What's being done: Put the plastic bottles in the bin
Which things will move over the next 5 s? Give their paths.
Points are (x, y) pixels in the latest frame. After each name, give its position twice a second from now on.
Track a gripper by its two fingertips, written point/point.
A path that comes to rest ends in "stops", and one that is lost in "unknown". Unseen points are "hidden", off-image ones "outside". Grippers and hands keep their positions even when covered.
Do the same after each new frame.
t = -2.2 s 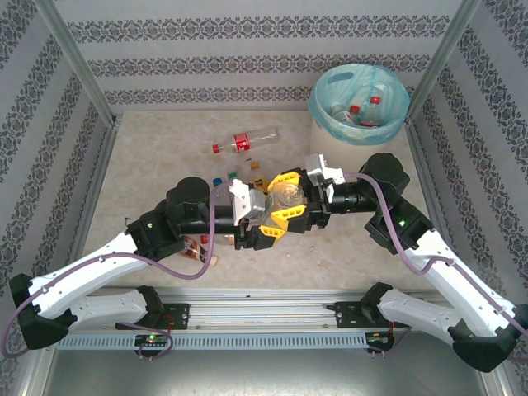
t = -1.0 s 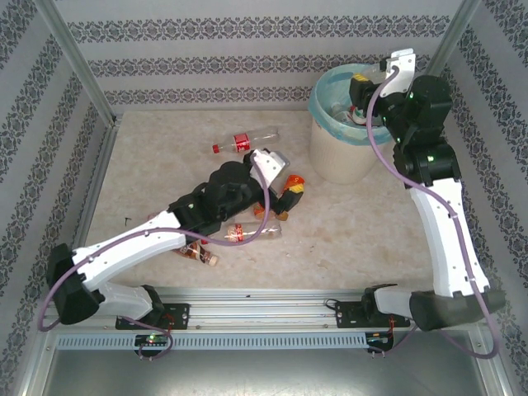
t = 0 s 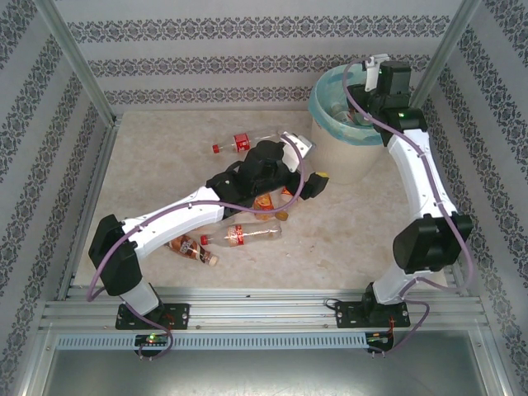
clear cola bottle with red label: (244, 233) (244, 233) (244, 233) (244, 233) (244, 233) (244, 233) (245, 235) (245, 237) (245, 228) (254, 214) (260, 198)
robot's left gripper: (300, 153)/(324, 174) (295, 152)/(320, 172) (292, 152)/(317, 171) (279, 153)/(304, 171) (242, 181)/(264, 204) (232, 211)/(245, 232) (231, 227)/(241, 246) (232, 232)/(242, 250) (236, 228)/(244, 244) (239, 217)/(247, 234) (252, 198)/(260, 216)
robot's right gripper: (355, 90)/(375, 87) (361, 93)/(383, 91) (364, 86)/(386, 83) (354, 87)/(375, 85) (316, 99)/(341, 93) (282, 173)/(302, 162) (296, 174)/(318, 163) (299, 178)/(321, 167) (299, 178)/(321, 167) (299, 174)/(321, 163) (283, 171)/(301, 151)

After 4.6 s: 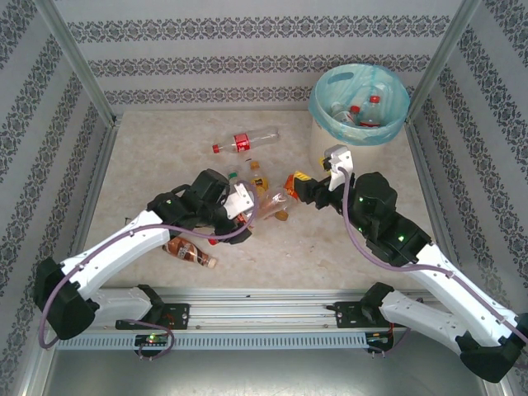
clear cola bottle with red label: (256, 211) (260, 194) (262, 186) (262, 185) (261, 184) (261, 183) (261, 182) (263, 181) (323, 96) (360, 76) (364, 90)
robot's left gripper: (241, 214)/(249, 231) (254, 193)/(262, 212) (260, 189)/(267, 207) (261, 189)/(267, 208) (260, 190)/(266, 208) (259, 188)/(265, 207) (260, 192)/(266, 210) (253, 179)/(266, 210) (240, 173)/(259, 204) (247, 162)/(269, 184) (242, 165)/(265, 183)
robot's right gripper: (296, 172)/(318, 161) (281, 173)/(299, 150) (272, 185)/(285, 155) (270, 187)/(283, 156) (262, 189)/(273, 158) (249, 200)/(257, 172) (252, 189)/(263, 163) (254, 182)/(262, 164) (310, 92)/(332, 79) (358, 45)/(381, 41) (369, 71)/(388, 69)

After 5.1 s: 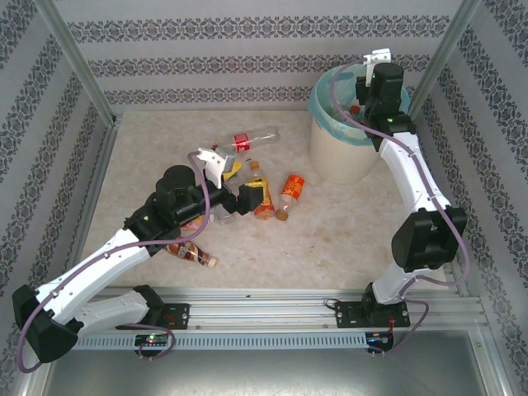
clear cola bottle with red label: (363, 95) (359, 107) stops
brown coffee bottle: (189, 251) (189, 251) (189, 251) (189, 251) (189, 251) (189, 251) (189, 251) (189, 251) (189, 251) (191, 250) (195, 220)
pink bottle with white cap: (179, 220) (179, 220) (179, 220) (179, 220) (179, 220) (179, 220) (179, 220) (179, 220) (179, 220) (178, 210) (177, 208)
robot's left gripper: (241, 165)/(265, 183) (241, 167)/(265, 185) (241, 168)/(265, 184) (242, 169)/(267, 184) (235, 170)/(262, 184) (183, 181)/(215, 188) (174, 226)/(199, 221) (166, 251)/(191, 236) (177, 259)/(198, 245) (188, 253)/(202, 245) (190, 226)/(203, 222)
robot's right gripper: (369, 77)/(387, 75) (362, 78)/(392, 77) (362, 55)/(383, 54) (338, 86)/(352, 85) (340, 89)/(358, 89) (323, 74)/(352, 70) (272, 156)/(295, 144) (273, 166)/(296, 155) (275, 173)/(298, 162) (277, 175)/(299, 166) (267, 177)/(288, 166)

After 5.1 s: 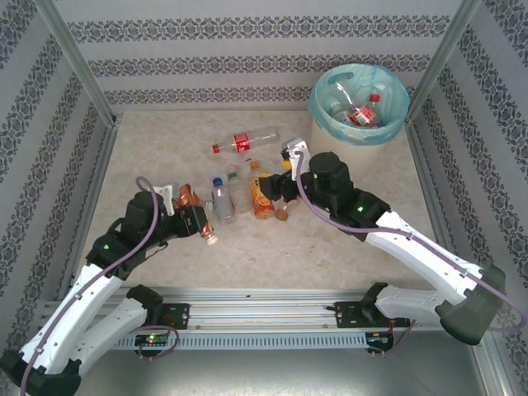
brown coffee bottle: (196, 213) (224, 186) (233, 186) (233, 190) (290, 147) (348, 105) (356, 97) (352, 97) (347, 97) hidden hidden
robot's left gripper: (192, 216)/(205, 213) (222, 186)/(233, 198) (234, 184)/(241, 202) (235, 189)/(242, 206) (216, 175)/(238, 206) (232, 150)/(256, 176) (258, 135)/(280, 156) (246, 145)/(270, 165) stops
robot's right gripper: (261, 176)/(281, 164) (235, 183)/(247, 163) (224, 195)/(233, 175) (221, 196)/(228, 181) (239, 168)/(251, 155) (336, 99)/(356, 95) (344, 85)/(362, 84) (339, 92)/(356, 91) (337, 91)/(353, 91) (330, 90)/(353, 89) (332, 82)/(351, 82)

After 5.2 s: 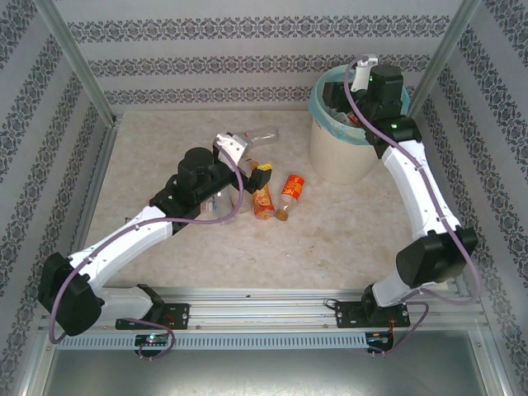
pink bottle with white cap: (177, 208) (177, 208) (177, 208) (174, 203) (170, 197) (168, 176) (191, 162) (221, 177) (224, 182) stops
robot's left gripper: (244, 143)/(270, 164) (214, 146)/(244, 157) (163, 173)/(184, 194) (172, 192)/(186, 214) (180, 200)/(190, 214) (163, 164)/(176, 177) (207, 155)/(221, 168) (225, 174)/(235, 189) (231, 180)/(238, 196) (233, 182)/(240, 200) (231, 180)/(241, 204)
robot's right gripper: (328, 86)/(347, 85) (300, 115)/(321, 106) (275, 147)/(294, 138) (276, 157)/(294, 149) (280, 163)/(297, 154) (287, 164)/(304, 156) (274, 180)/(290, 170) (260, 174)/(274, 161) (228, 184)/(236, 169) (225, 179)/(230, 169) (227, 179)/(232, 170)

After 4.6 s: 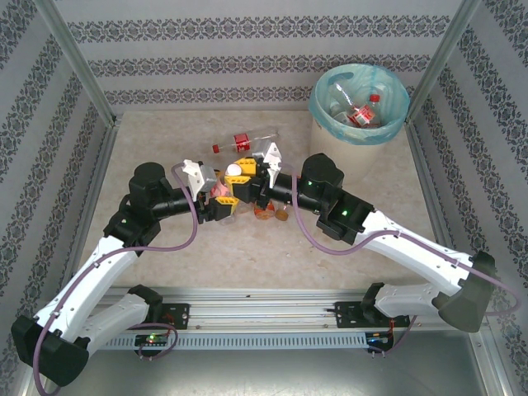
pink bottle with white cap: (224, 183) (226, 184) (233, 181) (286, 141) (339, 101) (356, 89) (349, 96) (346, 100) (349, 102) (353, 107) (356, 112)
robot's left gripper: (233, 182)/(240, 200) (228, 177)/(240, 204) (213, 166)/(233, 197) (191, 157)/(220, 182) (211, 162)/(234, 189) (215, 163)/(237, 190) (217, 164)/(238, 191) stops
robot's right gripper: (226, 179)/(231, 169) (227, 178)/(233, 169) (239, 169)/(245, 161) (272, 146)/(280, 140) (339, 90)/(350, 87) (374, 68)/(385, 68) (346, 84)/(355, 84) (350, 81)/(359, 81) (356, 78)/(366, 78) (354, 76)/(364, 76) (367, 65)/(378, 64)

